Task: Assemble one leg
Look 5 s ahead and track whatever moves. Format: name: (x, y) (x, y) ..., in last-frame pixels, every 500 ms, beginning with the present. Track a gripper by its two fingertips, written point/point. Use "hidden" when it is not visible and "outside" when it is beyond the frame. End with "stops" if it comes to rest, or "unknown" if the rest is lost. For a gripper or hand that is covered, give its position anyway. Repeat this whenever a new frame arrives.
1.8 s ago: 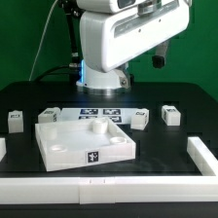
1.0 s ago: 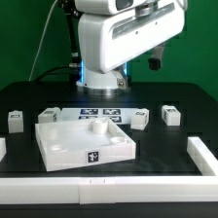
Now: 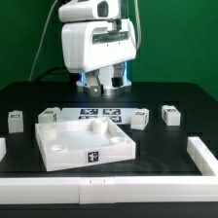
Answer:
white square tabletop: (85, 143) (85, 143) (85, 143) (85, 143) (85, 143) (85, 143) (82, 142) (73, 139) (85, 140) (111, 145) (122, 151)
gripper: (99, 94)/(115, 87) (96, 99)/(99, 95) (94, 105)/(93, 100) (90, 113)/(86, 108) (88, 123)/(84, 116) (89, 131)/(87, 122) (83, 131)/(82, 126) (83, 129)/(82, 128) (90, 129)/(90, 128) (129, 131)/(129, 130) (127, 132)/(127, 131)

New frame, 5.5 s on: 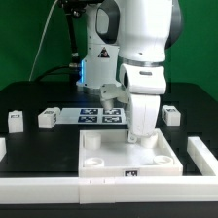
white square tabletop: (129, 158) (148, 161) (154, 162) (156, 162) stops
gripper: (131, 140)/(130, 139) (148, 144)/(147, 143) (155, 145)/(154, 143) (156, 149)/(152, 139) (157, 151)/(150, 137) (155, 123)/(153, 113) (150, 121)/(156, 112) (144, 118)/(169, 114) (159, 113)/(187, 111) (159, 113)/(187, 111) (154, 110)/(181, 110)

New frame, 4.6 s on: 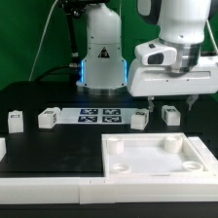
white table leg with tags: (171, 115) (171, 115) (171, 115) (171, 115) (168, 115) (166, 115) (167, 100) (170, 103) (167, 102) (171, 103) (184, 105)
gripper: (157, 112)/(184, 110) (154, 110)/(181, 110) (154, 111)/(181, 111) (155, 116)/(181, 117) (159, 115)/(175, 115) (161, 115)/(172, 115) (160, 102)/(173, 102) (164, 103)/(177, 103) (155, 102)/(169, 101) (159, 98)/(173, 97) (167, 89)/(183, 88)

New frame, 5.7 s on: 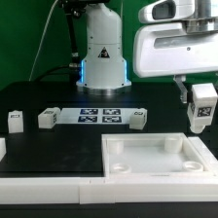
white table leg with tags: (202, 107) (188, 120) (187, 126) (184, 129) (186, 134) (189, 137) (191, 141) (193, 144) stops
gripper: (192, 102)/(211, 101) (178, 114)/(195, 112) (177, 119)/(194, 117) (174, 120)/(192, 119) (175, 126)/(193, 125) (185, 130)/(203, 129) (184, 138)/(201, 137) (177, 139)/(206, 137) (172, 139)/(210, 137) (172, 131)/(211, 128) (172, 134)/(210, 129)

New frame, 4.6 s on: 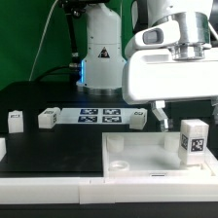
gripper: (173, 130)/(211, 127) (172, 134)/(210, 129) (175, 137)/(214, 131) (186, 136)/(203, 134) (184, 135)/(204, 136) (187, 134)/(201, 139) (184, 132)/(205, 142) (177, 133)/outside (175, 138)/(216, 135) (185, 137)/(204, 136) (183, 136)/(202, 139)

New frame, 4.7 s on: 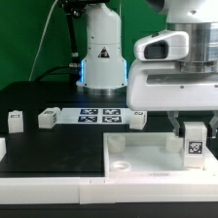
gripper: (185, 137)/(204, 137) (184, 135)/(201, 140) (189, 135)/(201, 142) (177, 134)/(216, 144) (176, 138)/outside (173, 141)/(213, 137) (183, 139)/(202, 139) (185, 138)/(202, 143) (188, 136)/(203, 145) (178, 135)/outside (176, 140)/outside

